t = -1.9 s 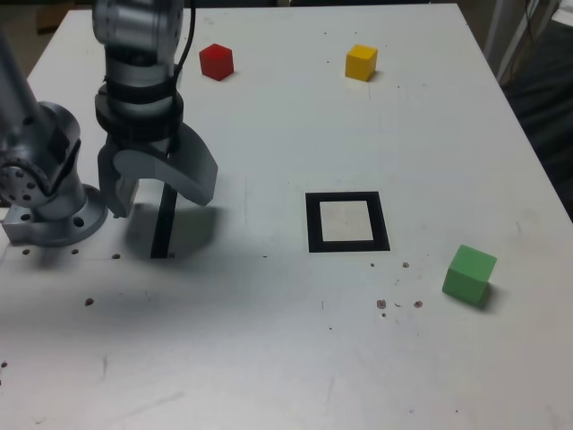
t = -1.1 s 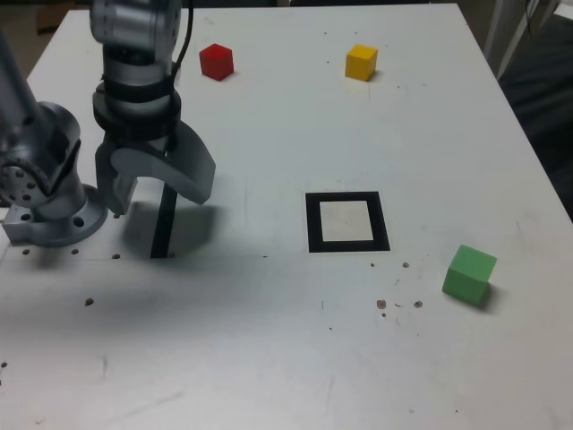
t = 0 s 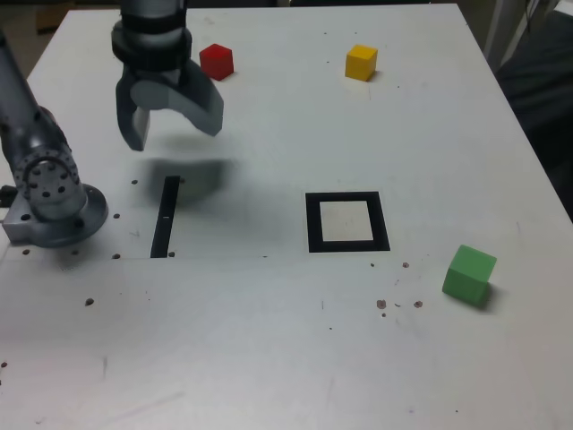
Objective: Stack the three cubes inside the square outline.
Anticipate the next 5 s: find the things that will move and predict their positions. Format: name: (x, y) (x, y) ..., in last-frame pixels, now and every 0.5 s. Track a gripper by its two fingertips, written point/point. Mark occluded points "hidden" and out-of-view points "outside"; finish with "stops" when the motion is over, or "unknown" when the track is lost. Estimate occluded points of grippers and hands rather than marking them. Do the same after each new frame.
gripper: (219, 149)/(146, 139) (219, 111)/(149, 105) (224, 83)/(157, 75) (237, 54)/(175, 46) (246, 31)/(187, 19) (252, 38)/(198, 21) (250, 65)/(199, 47) (240, 79)/(201, 66) (225, 75)/(204, 68) (225, 73)/(207, 67) (236, 75)/(218, 69)

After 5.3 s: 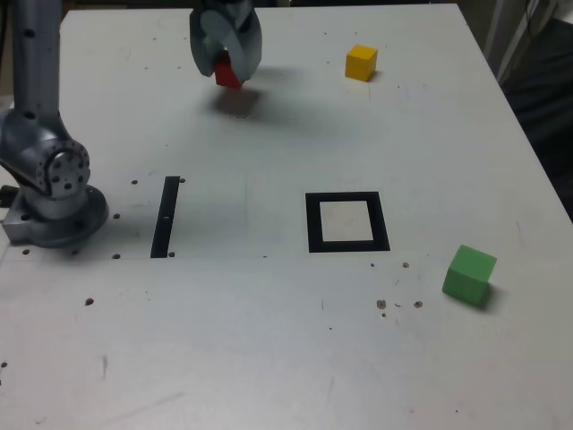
red cube: (229, 70) (248, 93) (266, 116) (301, 159) (327, 182) (339, 193) (351, 203) (356, 208) stops
gripper: (243, 80)/(224, 75) (259, 101)/(238, 96) (280, 129)/(257, 124) (313, 169)/(288, 165) (341, 191)/(316, 189) (358, 211)/(327, 209) (411, 218)/(334, 215) (398, 194)/(319, 195) (377, 129)/(304, 130) (363, 88)/(296, 80) (366, 60)/(308, 37)

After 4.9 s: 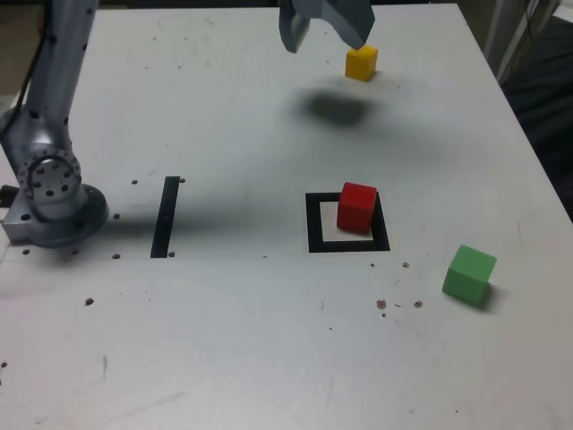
yellow cube: (361, 63) (361, 63) (361, 63) (361, 63) (359, 63) (358, 63) (357, 56) (347, 64) (340, 96) (340, 131) (347, 159)
gripper: (365, 63)/(305, 43) (377, 61)/(324, 33) (387, 77)/(339, 49) (379, 84)/(349, 68) (367, 77)/(351, 70) (367, 77)/(352, 70) (368, 71)/(350, 64) (357, 78)/(337, 71) (345, 114)/(323, 107) (350, 148)/(326, 143) (357, 178)/(333, 171)

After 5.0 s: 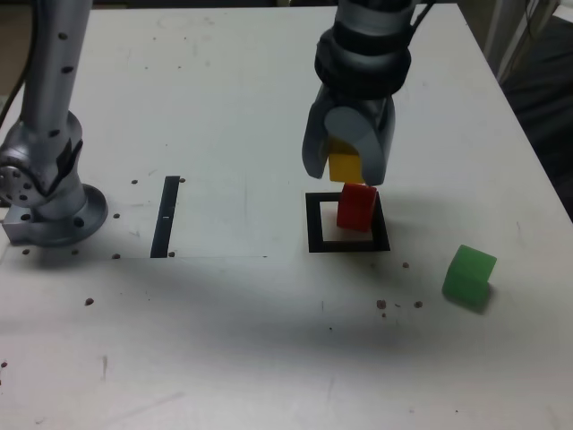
yellow cube: (346, 159) (354, 170) (359, 181) (360, 186) stops
gripper: (357, 176)/(333, 169) (367, 191)/(343, 183) (387, 204)/(344, 189) (411, 216)/(334, 188) (415, 188)/(335, 166) (453, 152)/(365, 132) (501, 191)/(407, 163) (511, 245)/(420, 209) (522, 283)/(430, 244) (511, 303)/(431, 264) (494, 306)/(434, 277)

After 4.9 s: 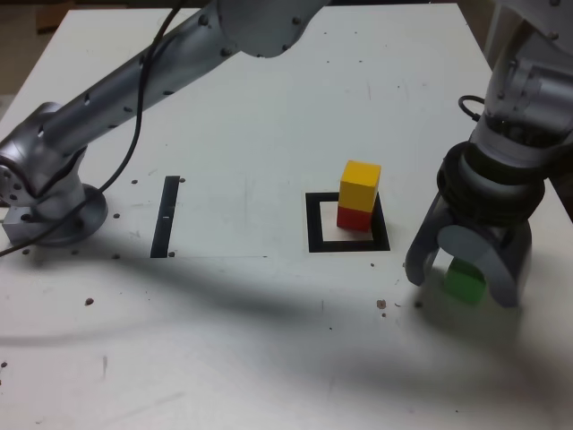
green cube: (469, 274) (469, 274) (462, 273) (446, 240) (411, 182) (363, 133) (355, 139) (363, 149) (366, 158) stops
gripper: (495, 307)/(433, 277) (474, 292)/(449, 281) (474, 293)/(449, 281) (462, 255)/(436, 244) (424, 188)/(397, 180) (378, 147)/(352, 141) (371, 152)/(346, 148) (379, 164)/(354, 159) (435, 182)/(348, 164) (424, 165)/(336, 151) (373, 139)/(285, 128)

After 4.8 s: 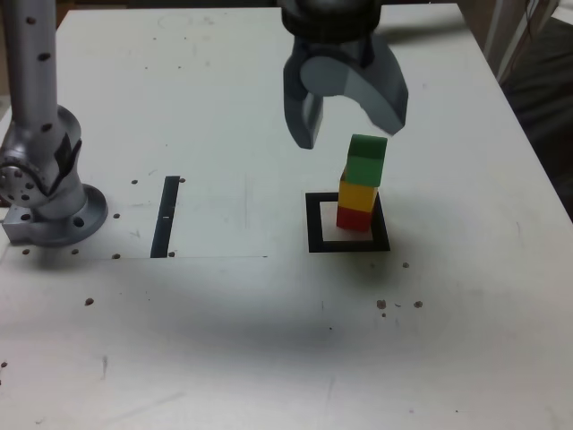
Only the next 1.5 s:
gripper: (407, 145)/(318, 134) (312, 141)/(228, 129) (242, 184)/(162, 173) (217, 204)/(138, 193)

